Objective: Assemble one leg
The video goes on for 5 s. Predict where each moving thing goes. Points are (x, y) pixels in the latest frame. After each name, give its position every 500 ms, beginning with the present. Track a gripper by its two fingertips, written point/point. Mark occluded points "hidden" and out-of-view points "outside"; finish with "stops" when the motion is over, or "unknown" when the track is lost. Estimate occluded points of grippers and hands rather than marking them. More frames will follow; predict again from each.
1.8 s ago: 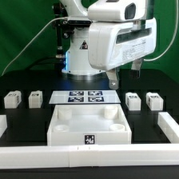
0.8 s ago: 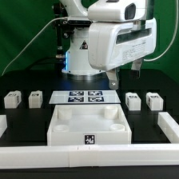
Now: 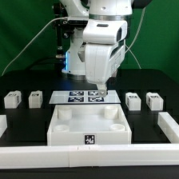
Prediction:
white square tabletop: (89, 125) (89, 125) (89, 125) (89, 125) (89, 125) (89, 125) (89, 126) (90, 126) (93, 127) (117, 131) (128, 133)
gripper: (103, 95)/(110, 85) (104, 95)/(111, 86) (101, 99)/(100, 89) (96, 109)/(94, 96) (95, 115)/(94, 101) (95, 118)/(94, 104) (95, 114)/(94, 108) (94, 112)/(94, 110) (97, 112)/(97, 111) (117, 117)/(116, 116) (130, 118)/(129, 117)

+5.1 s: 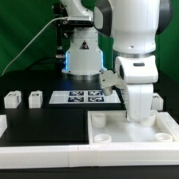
gripper: (130, 119)/(129, 117) (131, 124)/(127, 112) (131, 120)/(127, 107) (128, 98)/(129, 88) (125, 98)/(133, 88) (122, 97)/(144, 91) (139, 95)/(164, 91) (141, 95)/(165, 92) (143, 93)/(166, 91) (144, 95)/(167, 94) (146, 96)/(169, 97)

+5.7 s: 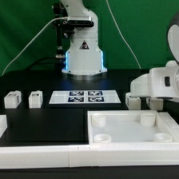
white table leg with tags: (154, 101) (154, 101) (154, 101) (154, 101) (155, 101) (155, 96) (154, 81) (155, 76) (158, 78) (161, 80) (157, 81)
gripper: (147, 96)/(169, 97) (146, 99)/(168, 100) (146, 102)/(167, 102) (152, 102)/(162, 102) (152, 102)/(162, 102) (153, 97)/(162, 97) (149, 76)/(160, 77) (155, 77)/(166, 77) (152, 75)/(164, 74) (156, 74)/(168, 73) (151, 74)/(163, 72)

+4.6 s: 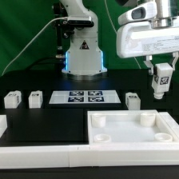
white table leg with tags: (162, 80) (157, 81) (158, 81) (157, 80) (162, 83) (165, 85) (162, 89) (159, 98) (158, 100) (160, 103) (163, 108)
gripper: (156, 74)/(168, 72) (151, 73)/(163, 71) (152, 73)/(164, 72) (149, 71)/(161, 69) (155, 76)/(168, 75) (158, 76)/(171, 75) (153, 79)/(166, 78) (153, 88)/(167, 87) (149, 91)/(163, 89) (159, 94)/(173, 91) (161, 99)/(175, 97)

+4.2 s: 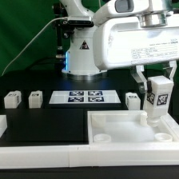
white table leg with tags: (158, 100) (161, 105) (164, 110) (167, 115) (167, 118) (167, 120) (168, 119) stops
gripper: (149, 92)/(164, 89) (162, 97)/(176, 94) (161, 101)/(175, 98) (159, 107)/(173, 104) (160, 112)/(173, 109) (159, 112)/(173, 109) (157, 112)/(175, 108) (151, 112)/outside (153, 104)/outside (157, 104)/outside (147, 105)/(177, 96)

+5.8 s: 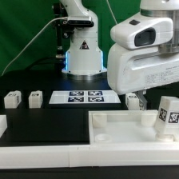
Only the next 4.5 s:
white table leg with tags: (169, 119) (168, 119) (165, 118) (163, 118) (164, 118) (166, 118) (167, 117) stops
gripper: (149, 109)/outside (150, 111)/outside (153, 110)/(167, 106) (153, 110)/(169, 106) (155, 108)/(172, 108) (161, 106)/(176, 110) (163, 105)/(176, 111) (157, 102)/outside (151, 108)/outside (151, 113)/outside

